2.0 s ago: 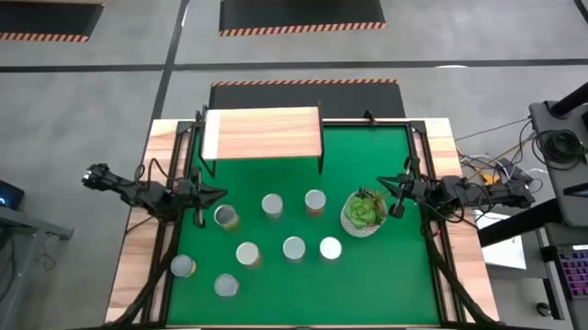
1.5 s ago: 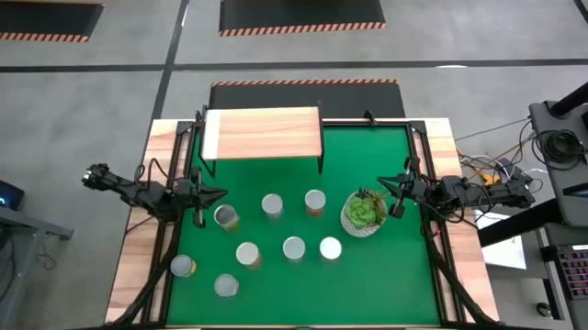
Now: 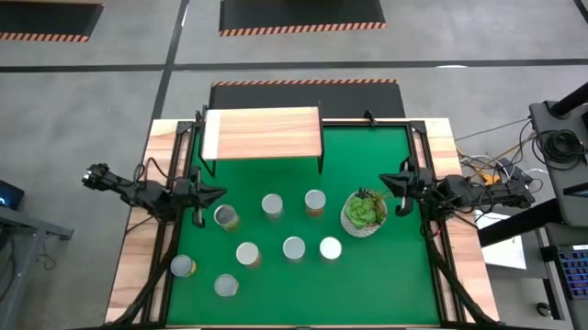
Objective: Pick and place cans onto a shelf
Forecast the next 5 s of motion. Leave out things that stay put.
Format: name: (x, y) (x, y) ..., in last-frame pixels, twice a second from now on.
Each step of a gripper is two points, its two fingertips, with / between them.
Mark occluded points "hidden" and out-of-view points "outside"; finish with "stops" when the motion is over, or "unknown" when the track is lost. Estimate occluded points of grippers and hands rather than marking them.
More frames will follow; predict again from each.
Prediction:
robot's left gripper: (226, 190)/(226, 190) (208, 174)/(208, 174) (218, 179)/(218, 179) (246, 195)/(246, 195) (227, 224)/(227, 224) (230, 222)/(234, 225) (216, 207)/(233, 217) (216, 205)/(233, 215) (225, 210)/(239, 222) (229, 216)/(233, 221) (233, 218)/(233, 218)
robot's right gripper: (375, 179)/(375, 178) (387, 165)/(387, 165) (396, 151)/(396, 151) (376, 154)/(376, 154) (370, 155)/(370, 155) stops

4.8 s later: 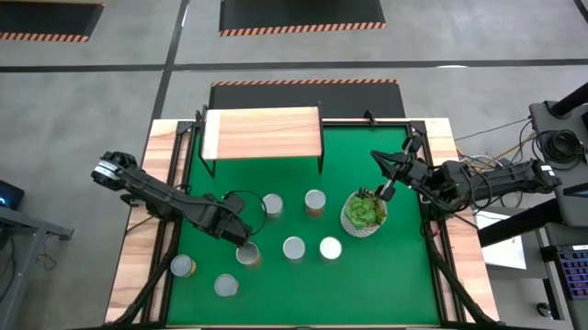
green-labelled can: hidden hidden (243, 187) hidden hidden hidden hidden (227, 140) stops
robot's left gripper: (232, 219)/(232, 219) (234, 211)/(234, 211) (237, 191)/(237, 191) (236, 142)/(236, 142) (231, 136)/(231, 136) (235, 134)/(235, 134) (234, 130)/(239, 135) (226, 121)/(227, 121) (227, 125)/(227, 125) (220, 130)/(220, 130) (221, 129)/(221, 129)

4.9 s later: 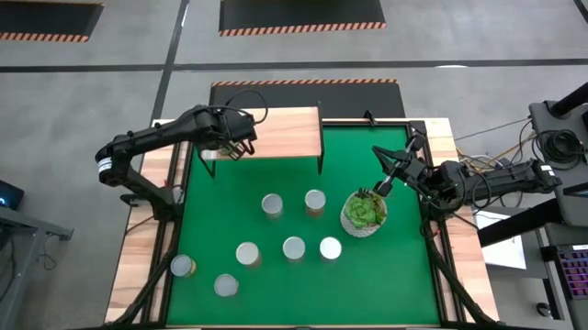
robot's left gripper: (221, 131)/(221, 131) (244, 148)/(244, 148) (260, 211)/(260, 211) (258, 210)/(258, 210) (242, 182)/(242, 182) (226, 165)/(226, 165) stops
robot's right gripper: (372, 147)/(372, 147) (372, 147)/(372, 147) (372, 147)/(372, 147) (367, 153)/(367, 153) (326, 168)/(326, 168) (296, 193)/(296, 193) (276, 207)/(276, 207) (274, 218)/(272, 211) (272, 216)/(271, 209) (270, 212)/(270, 212) (270, 207)/(270, 207)

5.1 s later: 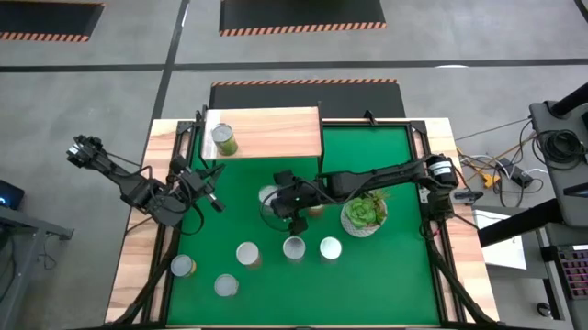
blue-labelled can: (270, 200) (266, 166) (261, 136) (260, 130) (261, 130) (262, 130) (258, 134) (252, 140) stops
robot's right gripper: (270, 205)/(270, 205) (267, 169)/(267, 169) (261, 132)/(261, 132) (260, 131)/(260, 131) (259, 132)/(259, 127) (279, 118)/(279, 117) (275, 116)/(275, 116) (267, 131)/(267, 131) (253, 131)/(253, 131) (251, 130)/(251, 130) (251, 123)/(251, 123)

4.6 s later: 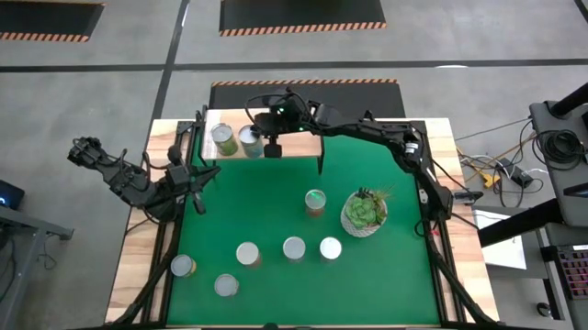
blue-labelled can: (251, 141) (251, 141) (251, 137) (249, 131) (247, 125) (246, 123) (246, 123) (246, 124) (243, 124) (236, 124) (230, 124)
robot's left gripper: (221, 168)/(221, 168) (221, 168)/(221, 168) (221, 168)/(221, 168) (221, 168)/(221, 168) (225, 170)/(225, 170) (240, 160)/(240, 160) (246, 129)/(246, 129) (247, 113)/(247, 113) (242, 114)/(242, 114) (231, 113)/(231, 113) (223, 112)/(223, 112)
robot's right gripper: (251, 128)/(251, 128) (251, 130)/(251, 130) (254, 156)/(254, 156) (254, 147)/(254, 147) (276, 194)/(276, 194) (288, 213)/(288, 213) (302, 207)/(302, 207) (318, 202)/(318, 202) stops

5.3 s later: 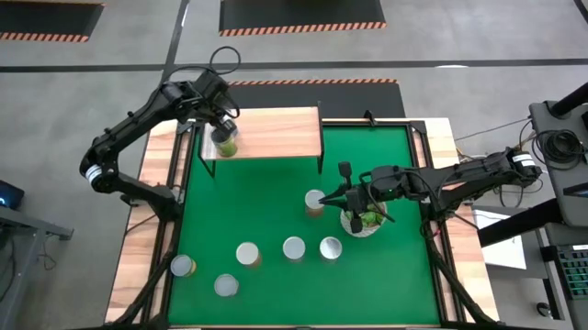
red-labelled can: (315, 204) (315, 204) (315, 204) (315, 204) (315, 204) (312, 201) (310, 198) (309, 193) (312, 189) (310, 185) (310, 184)
robot's left gripper: (220, 113)/(220, 113) (231, 116)/(231, 116) (247, 174)/(247, 174) (245, 187)/(245, 187) stops
robot's right gripper: (319, 202)/(319, 202) (319, 202)/(319, 202) (318, 193)/(318, 193) (317, 200)/(317, 200) (321, 210)/(322, 207) (317, 208)/(321, 189) (316, 209)/(320, 187) (317, 208)/(317, 186) (320, 203)/(319, 189) (318, 196)/(318, 196) (312, 193)/(312, 193)

